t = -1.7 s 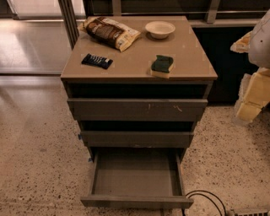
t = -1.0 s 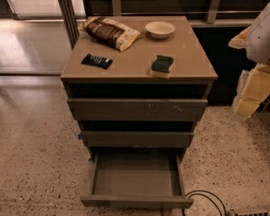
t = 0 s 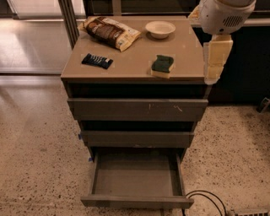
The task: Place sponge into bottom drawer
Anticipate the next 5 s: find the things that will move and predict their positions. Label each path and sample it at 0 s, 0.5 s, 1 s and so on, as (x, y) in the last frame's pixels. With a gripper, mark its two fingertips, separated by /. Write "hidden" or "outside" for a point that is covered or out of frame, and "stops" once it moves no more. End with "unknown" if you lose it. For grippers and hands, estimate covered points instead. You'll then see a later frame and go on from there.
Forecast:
robot gripper: (210, 82)/(189, 19) (207, 80)/(183, 18) (206, 77)/(181, 17) (199, 67)/(176, 12) (193, 64)/(169, 12) (187, 64)/(162, 15) (181, 65)/(154, 18) (179, 70)/(151, 28) (177, 74)/(149, 35) (172, 79)/(145, 39) (168, 78)/(142, 39)

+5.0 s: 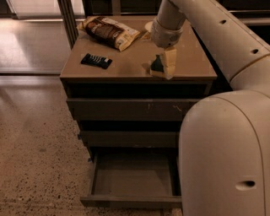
robot gripper: (168, 78)/(142, 39) (173, 75)/(145, 39) (176, 75)/(148, 39) (177, 78)/(150, 41) (176, 81)/(149, 45) (171, 79)/(142, 43) (169, 78)/(142, 43) (170, 79)/(143, 45) (170, 80)/(143, 48) (169, 81)/(144, 51) (167, 81)/(144, 57)

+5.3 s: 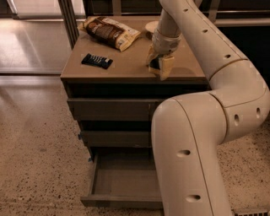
green and yellow sponge: (161, 64) (162, 64) (163, 62) (162, 53) (165, 47) (164, 58) (157, 79) (154, 99) (154, 106) (150, 137) (146, 167)
robot gripper: (162, 79)/(147, 64) (162, 78)/(150, 65) (163, 76)/(150, 66) (162, 67)/(149, 54) (165, 62)/(151, 46) (163, 73)/(150, 55) (156, 95)/(143, 78) (153, 115)/(139, 97) (153, 121)/(139, 103) (150, 152)/(137, 132) (147, 182)/(135, 161)

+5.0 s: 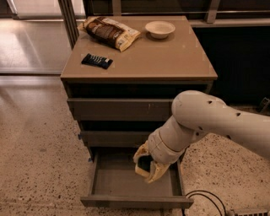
green and yellow sponge: (146, 167) (146, 169) (140, 170) (134, 171) (129, 174) (123, 177) (114, 181) (121, 187) (121, 184) (123, 184) (125, 185)
robot gripper: (147, 182)/(135, 161) (146, 183)/(134, 163) (140, 184)/(130, 164) (133, 184)/(125, 165) (128, 186)/(121, 168) (122, 189)/(116, 171) (114, 192)/(108, 175) (119, 198)/(116, 180) (120, 194)/(118, 176) (121, 194)/(119, 177) (121, 195)/(121, 180)

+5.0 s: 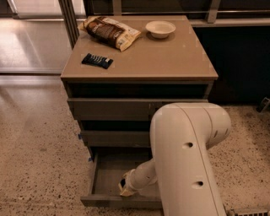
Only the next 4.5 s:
green and yellow sponge: (125, 185) (125, 185) (123, 180) (121, 171) (122, 171) (123, 172) (124, 173) stops
robot gripper: (121, 195)/(121, 180) (121, 195)/(121, 180) (119, 189)/(119, 175) (117, 178)/(117, 169) (118, 176)/(119, 168) (119, 177)/(119, 169) (119, 178)/(120, 170) (119, 179)/(121, 169) (118, 182)/(124, 164) (118, 184)/(127, 160)

